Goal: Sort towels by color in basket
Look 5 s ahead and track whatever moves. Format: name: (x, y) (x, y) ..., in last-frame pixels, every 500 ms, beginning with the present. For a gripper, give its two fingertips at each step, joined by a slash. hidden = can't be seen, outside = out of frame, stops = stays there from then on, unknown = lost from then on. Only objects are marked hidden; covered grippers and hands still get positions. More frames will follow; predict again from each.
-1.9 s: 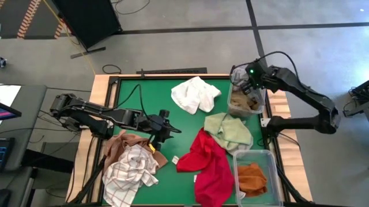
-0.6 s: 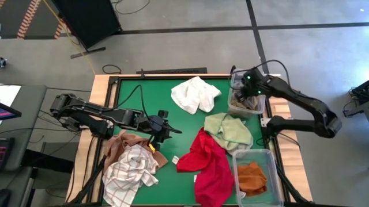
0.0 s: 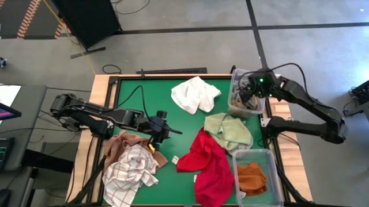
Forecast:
bright red towel: (195, 154) (195, 154) (195, 154) (195, 154) (195, 153) (194, 153) (192, 146) (199, 123) (216, 96) (231, 87) (237, 87)
robot's left gripper: (172, 130)/(171, 137) (170, 136)/(168, 142) stops
robot's right gripper: (239, 90)/(246, 86) (226, 107)/(230, 100) (215, 144)/(214, 135) (203, 165)/(199, 155) (203, 163)/(200, 154) (199, 158)/(198, 154) (194, 150)/(193, 149) (201, 122)/(201, 122) (222, 94)/(222, 94) (239, 82)/(239, 82) (243, 85)/(243, 84)

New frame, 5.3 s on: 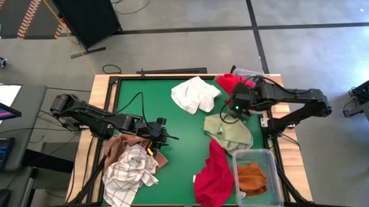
bright red towel: (236, 89) (241, 121) (246, 151) (250, 167) (252, 170) (250, 170) (249, 171) (248, 172) (249, 173) stops
robot's left gripper: (171, 138)/(169, 144) (172, 138)/(170, 144) (173, 138)/(172, 144) (176, 136)/(175, 143) (180, 134)/(178, 141) (184, 134)/(182, 142) (191, 151)/(188, 157) (205, 167)/(197, 175) (214, 179)/(205, 185) (213, 176)/(205, 181) (204, 170)/(204, 171)
robot's right gripper: (241, 90)/(241, 89) (242, 116)/(242, 115) (254, 156)/(254, 156) (257, 178)/(257, 177) (254, 183)/(254, 183) (245, 186)/(245, 184) (243, 186)/(244, 184) (238, 187)/(240, 177) (240, 190)/(241, 180) (241, 184)/(241, 175) (239, 178)/(237, 169)

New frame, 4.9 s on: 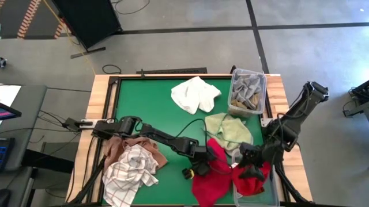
crimson towel: (212, 175) (208, 165) (204, 155) (204, 149) (201, 146) (198, 142) (196, 142) (194, 142) (194, 144) (206, 153) (234, 162)
robot's left gripper: (205, 173)/(204, 174) (199, 160)/(198, 160) (196, 150)/(196, 150) (196, 143)/(196, 143) (193, 138)/(193, 138) (194, 133)/(194, 133) (191, 133)/(191, 133) (191, 136)/(191, 136) (191, 136)/(191, 138) (197, 143)/(194, 148) (198, 144)/(194, 150)
robot's right gripper: (239, 178)/(237, 169) (247, 179)/(244, 170) (230, 170)/(228, 159) (229, 170)/(226, 158) (215, 154)/(214, 143) (204, 149)/(205, 139) (198, 145)/(200, 136) (195, 143)/(197, 135) (196, 140)/(196, 139) (208, 144)/(208, 144) (245, 156)/(244, 155)

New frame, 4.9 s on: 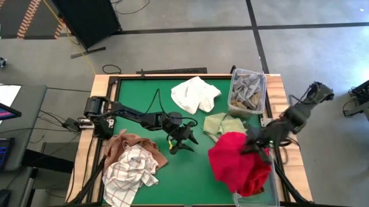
crimson towel: (233, 161) (237, 164) (242, 168) (245, 171) (245, 173) (246, 174) (246, 173) (247, 173) (248, 174) (248, 175) (248, 177)
robot's right gripper: (239, 154)/(239, 154) (261, 163)/(261, 163) (256, 172)/(256, 171) (252, 174)/(252, 173) (250, 179)/(250, 177) (255, 178)/(256, 171) (248, 179)/(249, 171) (246, 185)/(246, 183) (246, 189)/(246, 188) (245, 187)/(245, 187) (241, 185)/(241, 185)

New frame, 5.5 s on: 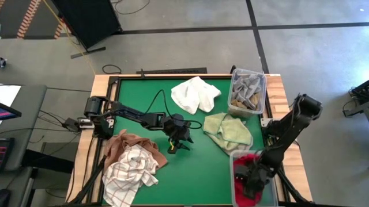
white checkered towel: (129, 174) (129, 174) (129, 174) (129, 174) (129, 174) (129, 174) (129, 174) (129, 174) (135, 168) (149, 153) (154, 148)
pinkish brown towel: (132, 149) (132, 149) (132, 149) (132, 149) (132, 149) (132, 149) (132, 149) (132, 149) (139, 143) (155, 128) (160, 123)
robot's left gripper: (193, 144)/(190, 150) (192, 144)/(189, 150) (189, 144)/(186, 150) (176, 138)/(172, 144) (158, 142)/(155, 148) (157, 144)/(153, 150) (147, 144)/(144, 153) (139, 143)/(137, 155) (145, 140)/(144, 146) (160, 122)/(160, 124) (164, 113)/(164, 120)
robot's right gripper: (242, 190)/(242, 189) (246, 187)/(246, 187) (247, 180)/(246, 180) (234, 166)/(233, 165) (216, 155)/(215, 154) (202, 141)/(202, 140) (188, 147)/(187, 142) (183, 150)/(182, 140) (181, 148)/(179, 138) stops

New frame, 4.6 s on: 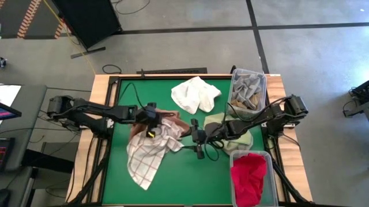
white checkered towel: (152, 149) (154, 148) (154, 148) (154, 148) (155, 148) (159, 144) (165, 135) (174, 121) (191, 108) (213, 98) (227, 91)
robot's left gripper: (163, 120)/(163, 121) (164, 112)/(163, 121) (160, 131)/(155, 143) (161, 133)/(157, 147) (160, 141)/(158, 145) (161, 141)/(160, 141) (164, 128)/(164, 128) (173, 111)/(173, 112) (188, 94)/(188, 94) (212, 80)/(212, 81) (228, 67)/(228, 68)
robot's right gripper: (181, 148)/(180, 138) (181, 148)/(180, 138) (182, 148)/(181, 138) (182, 148)/(181, 138) (182, 148)/(181, 138) (182, 148)/(181, 138) (184, 153)/(182, 143) (188, 159)/(187, 149) (193, 167)/(191, 156) (197, 172)/(196, 161) (199, 174)/(199, 163)

